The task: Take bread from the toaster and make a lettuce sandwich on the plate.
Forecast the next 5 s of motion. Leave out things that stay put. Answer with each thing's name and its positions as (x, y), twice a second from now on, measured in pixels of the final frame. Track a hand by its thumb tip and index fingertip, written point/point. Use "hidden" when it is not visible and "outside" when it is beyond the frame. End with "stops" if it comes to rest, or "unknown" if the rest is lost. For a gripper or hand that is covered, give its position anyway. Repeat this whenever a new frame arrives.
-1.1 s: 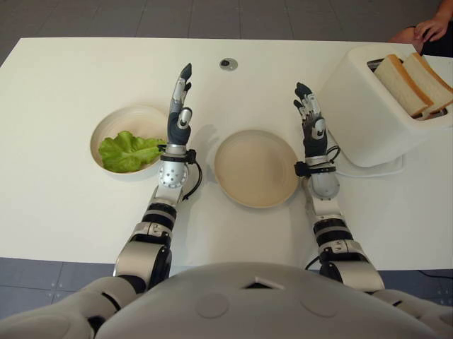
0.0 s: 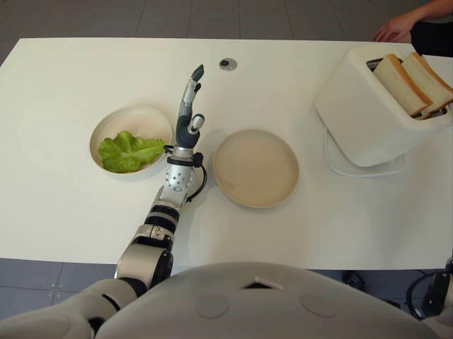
white bread slice: (427, 86) (425, 80) (360, 91) (284, 134) (259, 171) (259, 172) (259, 172) (261, 172) (265, 173) stops
white bread slice: (401, 87) (401, 87) (401, 87) (401, 87) (401, 87) (401, 87) (401, 87) (401, 87) (401, 87) (403, 79) (404, 54)
green lettuce leaf: (130, 152) (130, 152) (130, 152) (130, 152) (131, 152) (149, 151) (198, 150) (259, 165) (277, 173) stops
tan round plate: (256, 168) (256, 168) (256, 168) (257, 170) (259, 172) (259, 172) (259, 172) (261, 172) (266, 172) stops
left robot hand: (200, 116)/(202, 65) (201, 117)/(203, 65) (200, 115)/(202, 63) (202, 113)/(201, 53) (186, 128)/(177, 71) (160, 159)/(147, 127) (204, 162)/(209, 124) (260, 176)/(279, 139) (275, 185)/(288, 148) (249, 163)/(266, 104) (208, 142)/(219, 83)
right robot hand: outside (430, 95)/(452, 78) (373, 93)/(390, 75) (307, 128)/(310, 101) (289, 161)/(280, 125) (294, 160)/(291, 120) (297, 157)/(294, 115) (321, 143)/(324, 104) (426, 89)/(452, 81) (402, 94)/(425, 75) (425, 68)/(430, 57)
human hand: (391, 41)/(379, 41) (394, 41)/(381, 41) (403, 42)/(387, 42) (408, 43)/(391, 42) (408, 43)/(391, 42) (407, 44)/(391, 42) (407, 44)/(390, 42) (405, 43)/(390, 42) (405, 43)/(389, 42) (403, 42)/(388, 42) outside

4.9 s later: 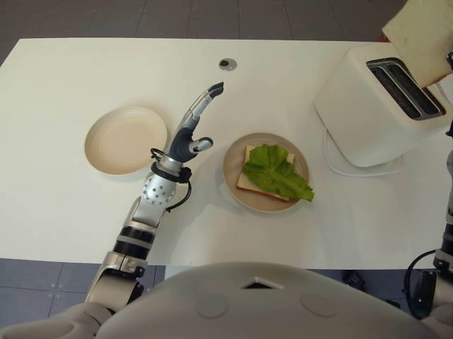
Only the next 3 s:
white bread slice: (265, 173) (265, 173) (268, 173) (276, 169) (258, 161) (256, 153) (252, 120)
white bread slice: (426, 38) (262, 154) (272, 162) (278, 162) (259, 154) (255, 144) (250, 112)
green lettuce leaf: (277, 173) (277, 173) (283, 173) (292, 169) (273, 161) (270, 153) (262, 122)
tan round plate: (266, 172) (266, 172) (269, 172) (277, 169) (259, 162) (257, 153) (253, 119)
left robot hand: (212, 142)/(223, 85) (182, 144)/(196, 66) (244, 217)/(273, 165) (260, 221)/(289, 178) (247, 221)/(268, 185) (243, 233)/(254, 225) (236, 160)/(240, 149)
right robot hand: (448, 57)/(452, 46) (276, 142)/(280, 129) (287, 146)/(290, 133) (308, 146)/(300, 128) (298, 216)/(283, 194) (279, 225)/(269, 215) (260, 167)/(256, 156)
human hand: outside (407, 41)/(396, 39) (447, 48)/(434, 48) (449, 56)/(439, 55) outside outside outside

